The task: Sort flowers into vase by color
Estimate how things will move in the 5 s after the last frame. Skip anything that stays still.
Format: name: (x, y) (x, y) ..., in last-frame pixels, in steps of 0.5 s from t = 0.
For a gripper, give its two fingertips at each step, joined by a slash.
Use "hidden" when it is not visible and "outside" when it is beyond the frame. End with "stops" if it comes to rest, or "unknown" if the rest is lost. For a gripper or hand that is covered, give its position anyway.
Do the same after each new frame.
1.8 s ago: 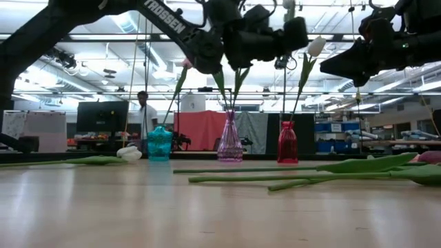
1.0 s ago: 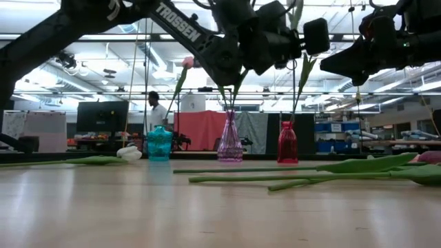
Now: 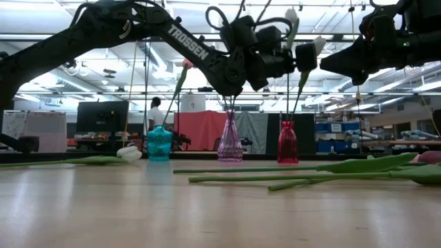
red glass vase: (287, 143) (287, 143) (281, 143) (284, 143) (290, 143) (292, 143) (290, 143) (290, 142) (290, 142) (294, 142) (297, 142)
white tulip: (289, 62) (298, 80) (298, 85) (299, 89) (304, 91) (307, 92) (310, 99) (309, 99) (311, 96) (307, 88) (305, 87)
white tulip: (302, 88) (302, 88) (300, 88) (305, 89) (310, 91) (312, 92) (315, 99) (318, 102) (319, 99) (322, 95) (322, 92)
robot's left gripper: (290, 58)/(291, 58) (296, 77)/(297, 77) (292, 87)/(293, 87) (298, 85)/(299, 85) (303, 90)/(304, 90) (308, 92)/(309, 92) (309, 98)/(310, 98) (308, 100)/(310, 100) (309, 98)/(311, 98) (305, 98)/(313, 99) (302, 97)/(314, 99)
robot's right gripper: (322, 62)/(321, 66) (322, 62)/(321, 66) (322, 62)/(321, 66) (322, 61)/(321, 65) (327, 72)/(325, 76) (329, 71)/(327, 75) (328, 76)/(327, 79) (327, 77)/(327, 79) (327, 74)/(327, 76) stops

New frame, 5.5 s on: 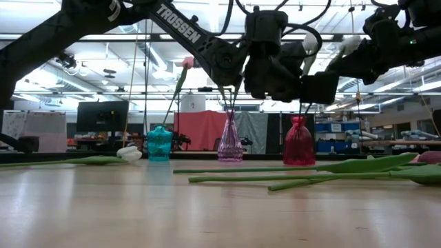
white tulip: (77, 159) (77, 159) (77, 159) (77, 159) (77, 159) (77, 159) (77, 159) (91, 151) (160, 108) (225, 70) (275, 49)
robot's left gripper: (302, 93)/(314, 94) (295, 82)/(307, 82) (313, 80)/(324, 81) (228, 128)/(236, 128) (91, 134)/(95, 139) (71, 145)/(73, 148) (53, 161)/(56, 163) (61, 170)/(63, 172) (112, 144)/(112, 144) (236, 61)/(236, 61) (275, 29)/(275, 29)

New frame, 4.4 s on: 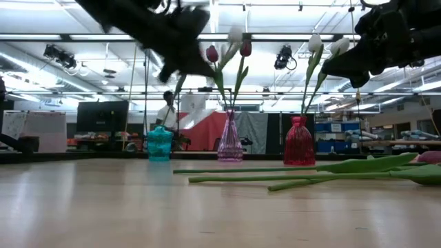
white tulip: (215, 74) (265, 53) (287, 40) (287, 48) (283, 63) (286, 70) (296, 71) (304, 71) stops
dark red tulip: (320, 165) (320, 165) (320, 165) (320, 165) (320, 165) (320, 165) (320, 165) (320, 165) (320, 165) (313, 162) (277, 148)
robot's left gripper: (218, 79)/(218, 79) (265, 32)/(265, 31) (282, 17)/(282, 17) (282, 35)/(282, 35) (285, 57)/(286, 57) (294, 88)/(303, 84) (290, 93)/(297, 91) (307, 149)/(316, 146) (309, 160)/(315, 161) (306, 174)/(307, 174) (285, 155)/(285, 155)

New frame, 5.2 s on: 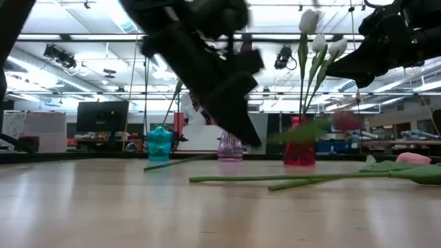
dark red tulip: (262, 142) (230, 91) (223, 55) (239, 47) (235, 53) (234, 69) (233, 84) (233, 88) stops
robot's left gripper: (261, 148)/(261, 148) (217, 78)/(217, 78) (232, 44)/(232, 43) (239, 43)/(239, 43) (237, 47)/(237, 47) (239, 70)/(240, 70) (231, 84)/(236, 84) (232, 90)/(241, 90) (263, 108)/(273, 101) (322, 125)/(339, 119) (375, 165)/(398, 159)

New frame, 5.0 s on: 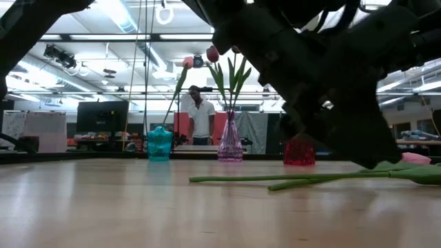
pink tulip: (351, 176) (351, 176) (317, 130) (283, 84) (270, 52) (272, 29) (274, 10) (275, 10) (275, 13) (245, 18) (196, 29)
robot's left gripper: (375, 165)/(398, 159) (375, 180)/(387, 180) (355, 161)/(356, 161) (301, 103)/(301, 103) (267, 31)/(267, 31) outside outside outside outside outside (200, 15)/(200, 15)
robot's right gripper: (328, 75)/(325, 79) (327, 72)/(325, 76) (327, 72)/(325, 76) (330, 73)/(327, 77) (330, 32)/(324, 40) outside outside outside outside outside outside

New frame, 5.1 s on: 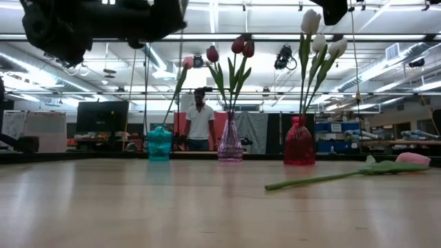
pink tulip: (182, 34) (170, 48) (169, 59) (176, 84) (178, 88) stops
pink tulip: (356, 172) (356, 172) (356, 172) (356, 172) (356, 172) (356, 172) (356, 172) (356, 172) (364, 176) (362, 166) (346, 149)
robot's left gripper: (188, 23)/(188, 23) (173, 53)/(173, 53) (171, 61)/(171, 61) (177, 88)/(177, 88) (173, 92)/(180, 94) (178, 103)/(187, 106) (250, 129)/(259, 128) (313, 156)/(334, 151) (303, 194)/(315, 197) (282, 176)/(282, 176) (286, 137)/(286, 137)
robot's right gripper: outside outside outside outside outside outside/(288, 7) (313, 44)/(307, 59) (339, 62)/(332, 74) (340, 52)/(332, 65) (341, 50)/(332, 63) (348, 33)/(338, 48)

